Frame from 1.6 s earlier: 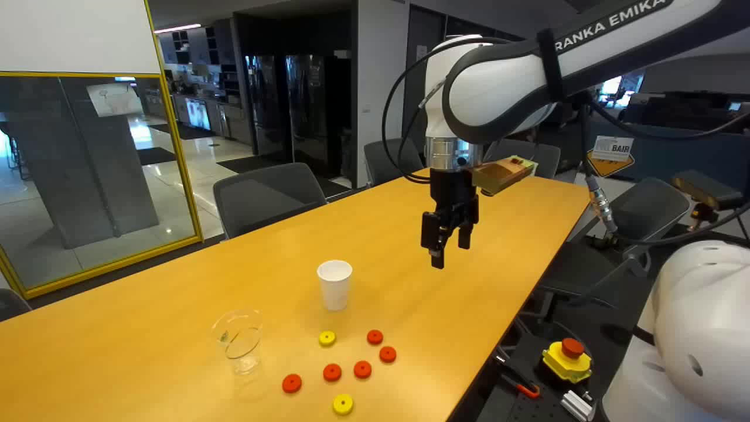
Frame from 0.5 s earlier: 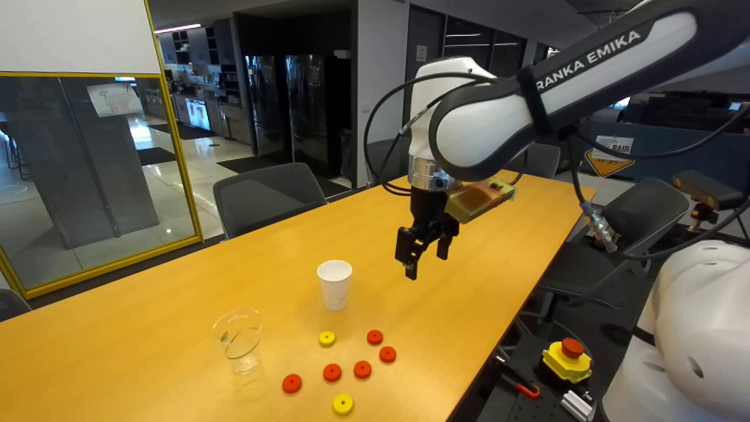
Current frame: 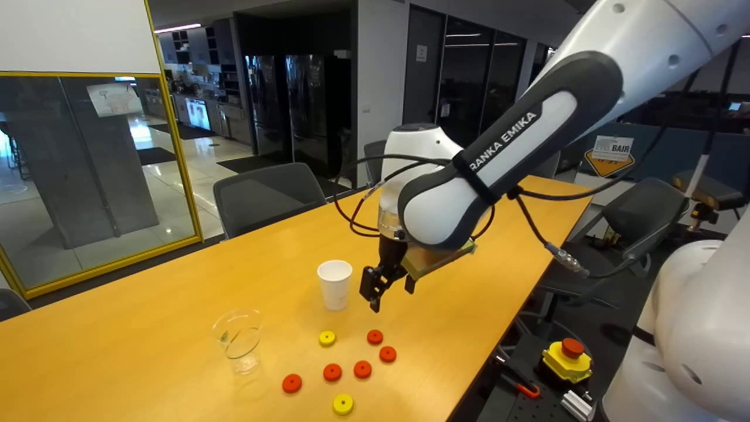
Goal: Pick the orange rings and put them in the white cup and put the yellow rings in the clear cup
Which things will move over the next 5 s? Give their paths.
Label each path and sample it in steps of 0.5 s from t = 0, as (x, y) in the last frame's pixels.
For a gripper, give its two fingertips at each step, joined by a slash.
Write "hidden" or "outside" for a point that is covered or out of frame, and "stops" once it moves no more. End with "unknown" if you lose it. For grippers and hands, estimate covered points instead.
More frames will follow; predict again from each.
orange ring: (375, 336) (375, 336) (375, 336) (375, 336) (375, 336) (375, 336) (374, 337) (376, 329) (371, 308) (350, 282) (335, 262)
gripper: (408, 291)/(376, 308) (396, 317)/(364, 333) (391, 322)/(361, 337) (390, 331)/(359, 345) (390, 330)/(359, 343) (389, 330)/(358, 344) (381, 332)/(360, 341) (383, 332)/(369, 338) (379, 302)/(364, 307) (340, 282)/(324, 288) (343, 255)/(328, 260)

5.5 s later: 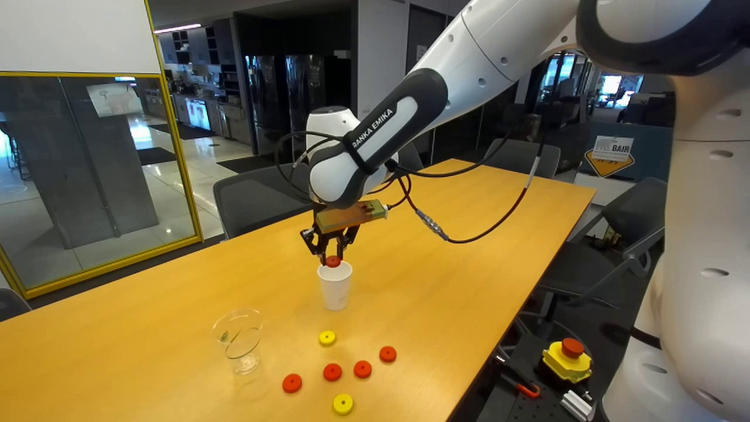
gripper: (339, 258)/(325, 263) (340, 258)/(326, 263) (342, 260)/(327, 266) (349, 252)/(319, 263) (346, 264)/(312, 279) (339, 305)/(304, 324) (349, 321)/(317, 339) (345, 326)/(314, 345) (341, 329)/(310, 348) (335, 333)/(314, 346) (330, 333)/(316, 341)

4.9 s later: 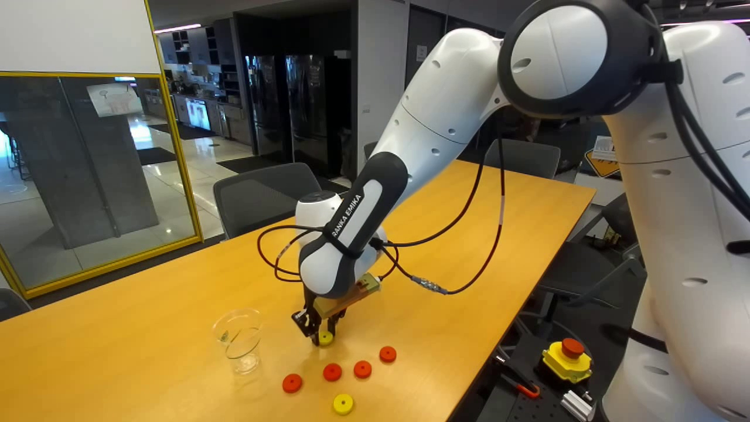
yellow ring: (325, 338) (305, 319) (280, 297) (259, 298) (250, 312) (242, 328) (241, 351) (240, 363) stops
gripper: (330, 333)/(317, 342) (311, 315)/(296, 324) (287, 288)/(271, 298) (264, 291)/(247, 302) (253, 303)/(235, 315) (252, 309)/(228, 327) (256, 300)/(217, 328) (274, 308)/(237, 339) (305, 332)/(271, 365) (318, 350)/(286, 382) (318, 363)/(286, 396)

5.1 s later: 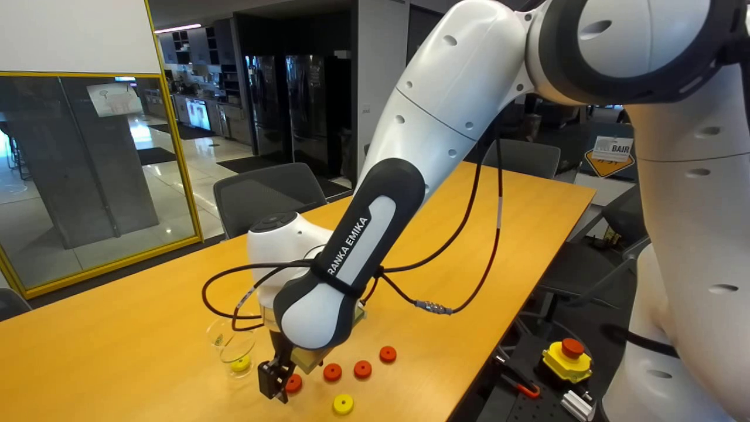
orange ring: (292, 383) (292, 383) (292, 383) (291, 384) (287, 386) (289, 359) (300, 298) (318, 270) (330, 261) hidden hidden
gripper: (317, 364)/(285, 398) (309, 366)/(277, 401) (306, 369)/(274, 404) (304, 369)/(275, 404) (294, 380)/(280, 397) (296, 361)/(282, 375) (305, 290)/(291, 300) (328, 262)/(315, 269) (339, 261)/(326, 268) (345, 258)/(319, 271) (352, 263)/(322, 278)

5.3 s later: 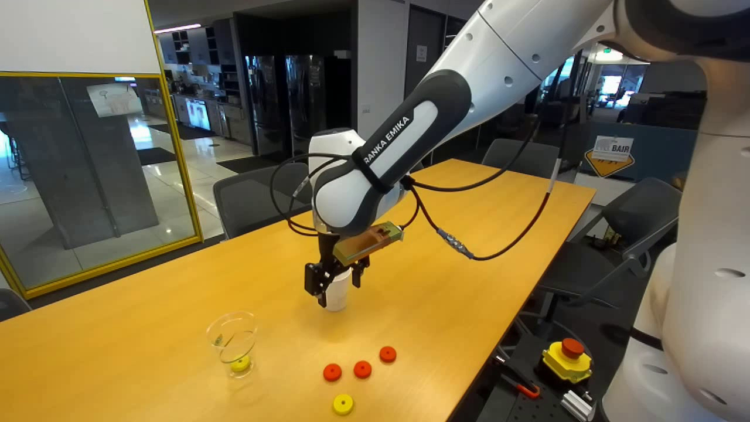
orange ring: (333, 373) (333, 373) (333, 373) (333, 373) (333, 373) (333, 373) (333, 372) (330, 360) (321, 313) (325, 273) (330, 266)
gripper: (355, 284)/(324, 302) (346, 325)/(312, 348) (345, 345)/(313, 370) (352, 360)/(320, 386) (349, 364)/(316, 391) (346, 358)/(313, 384) (342, 363)/(322, 380) (336, 360)/(322, 372) (325, 311)/(311, 321) (331, 267)/(317, 274) (337, 261)/(324, 267)

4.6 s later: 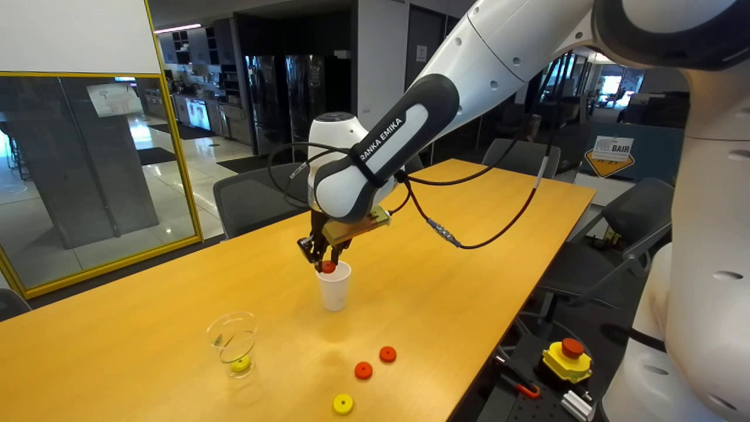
gripper: (333, 263)/(320, 269) (337, 262)/(324, 268) (339, 264)/(322, 272) (346, 257)/(317, 271) (355, 278)/(325, 295) (370, 316)/(338, 337) (385, 344)/(354, 367) (382, 353)/(352, 380) (380, 360)/(350, 388) stops

